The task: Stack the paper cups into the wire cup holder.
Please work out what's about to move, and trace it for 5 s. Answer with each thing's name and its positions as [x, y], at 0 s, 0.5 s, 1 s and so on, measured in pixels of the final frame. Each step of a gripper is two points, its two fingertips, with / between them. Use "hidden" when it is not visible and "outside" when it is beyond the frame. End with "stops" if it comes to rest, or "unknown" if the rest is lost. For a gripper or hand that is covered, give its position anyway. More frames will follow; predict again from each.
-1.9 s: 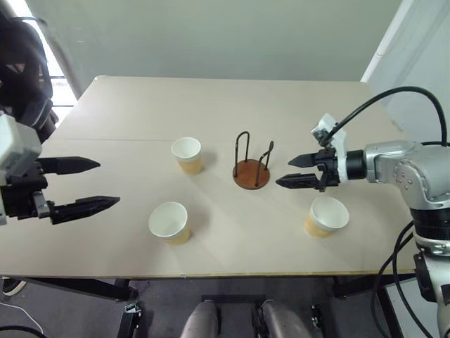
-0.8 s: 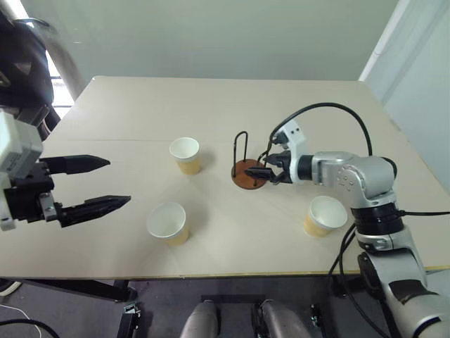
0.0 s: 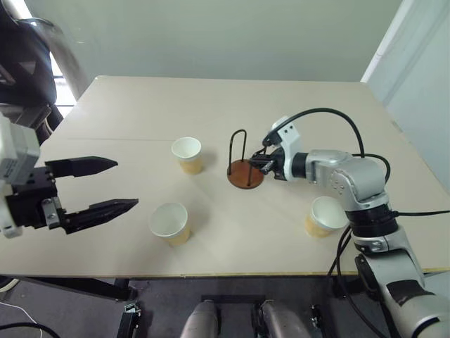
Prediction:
wire cup holder with wooden base: [247, 163] [252, 183] [247, 209] [245, 214] stops
yellow and white paper cup: [326, 217] [326, 217] [326, 217] [326, 217] [326, 217] [326, 217] [326, 217] [326, 217] [326, 217] [308, 194] [285, 166]
left gripper: [117, 163]/[139, 201] [127, 184]/[139, 225] [126, 196]/[133, 238] [125, 199]/[131, 241] [127, 197]/[133, 239] [133, 191]/[137, 233] [143, 176]/[140, 223] [149, 182]/[146, 230] [151, 184]/[149, 231] [143, 187]/[144, 232] [133, 190]/[137, 234]
right gripper: [251, 158]/[248, 161] [261, 175]/[259, 179] [259, 202]/[259, 206] [259, 209]/[260, 214] [264, 198]/[267, 227] [287, 176]/[296, 214] [313, 198]/[328, 240] [320, 206]/[335, 246] [324, 221]/[331, 245] [313, 201]/[315, 220] [298, 172]/[296, 188]

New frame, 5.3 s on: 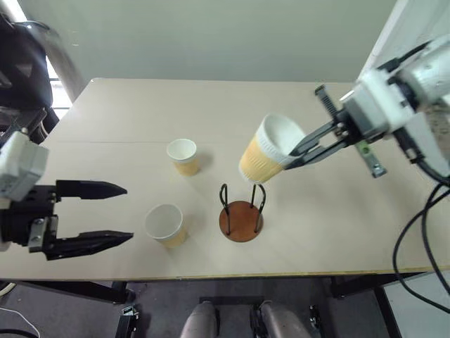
yellow and white paper cup: [271, 149] [249, 169] [247, 178] [245, 186] [241, 189] [241, 197] [240, 206] stops
left gripper: [127, 192]/[134, 234] [129, 193]/[135, 238] [122, 181]/[128, 232] [121, 184]/[128, 235] [122, 186]/[129, 237] [124, 198]/[128, 246] [126, 210]/[127, 255] [147, 213]/[140, 254] [165, 216]/[152, 253] [172, 220]/[156, 254] [168, 228]/[163, 246]
right gripper: [289, 154]/[284, 169] [262, 174]/[260, 186] [258, 183]/[258, 194] [255, 191]/[255, 202] [252, 194]/[252, 205] [270, 166]/[279, 192] [288, 138]/[306, 180] [317, 143]/[337, 194] [337, 150]/[357, 209] [343, 141]/[352, 200] [345, 144]/[354, 202]

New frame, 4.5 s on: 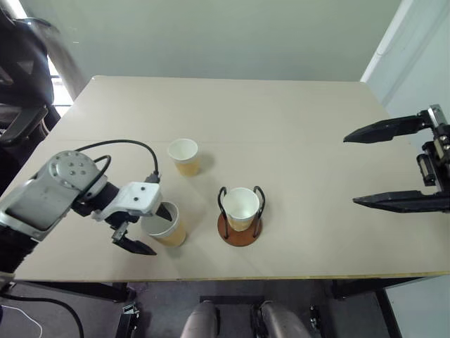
wire cup holder with wooden base: [239, 218] [241, 218] [243, 218] [247, 219] [252, 222] [256, 222] [257, 222] [259, 221] [261, 220] stops
yellow and white paper cup: [240, 208] [242, 208] [244, 207] [248, 209] [253, 212] [258, 212] [259, 212] [261, 212] [264, 211] stops
yellow and white paper cup: [164, 225] [165, 226] [175, 198] [212, 154] [250, 163] [256, 180] [256, 184] [260, 192] [264, 202] [267, 208] [267, 207]
yellow and white paper cup: [184, 157] [185, 157] [186, 157] hidden [194, 158] [199, 158] [201, 158] [203, 158] stops
left gripper: [172, 220]/[156, 254] [168, 228]/[163, 246] [172, 203]/[176, 213] [206, 157]/[212, 172] [242, 165]/[245, 181] [246, 181]/[247, 197] [250, 182]/[244, 198] [233, 166]/[228, 186] [212, 147]/[208, 172] [202, 144]/[199, 170] [205, 158]/[204, 175]
right gripper: [343, 141]/[352, 200] [345, 144]/[354, 202] [364, 128]/[372, 191] [394, 105]/[396, 177] [396, 113]/[391, 183] [396, 115]/[387, 184] [396, 120]/[386, 188] [393, 120]/[384, 187] [389, 119]/[381, 183] stops

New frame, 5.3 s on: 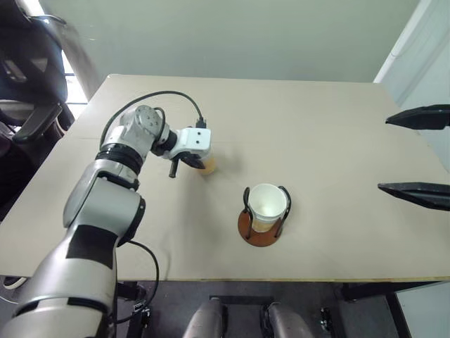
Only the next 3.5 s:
yellow and white paper cup: [205, 156] [227, 120] [253, 166] [258, 181] [261, 190] [264, 199] [264, 203] [261, 202]
left gripper: [205, 162]/[205, 168] [222, 124]/[226, 136] [242, 163]/[245, 184] [248, 178]/[247, 197] [254, 185]/[247, 202] [260, 192]/[247, 206] [246, 174]/[230, 195] [186, 135]/[190, 159]
right gripper: [385, 122]/[378, 185] [392, 122]/[385, 186] [399, 138]/[396, 205] [395, 154]/[392, 222] [395, 154]/[391, 222] [396, 154]/[389, 222] [392, 152]/[384, 213] [385, 150]/[373, 190]

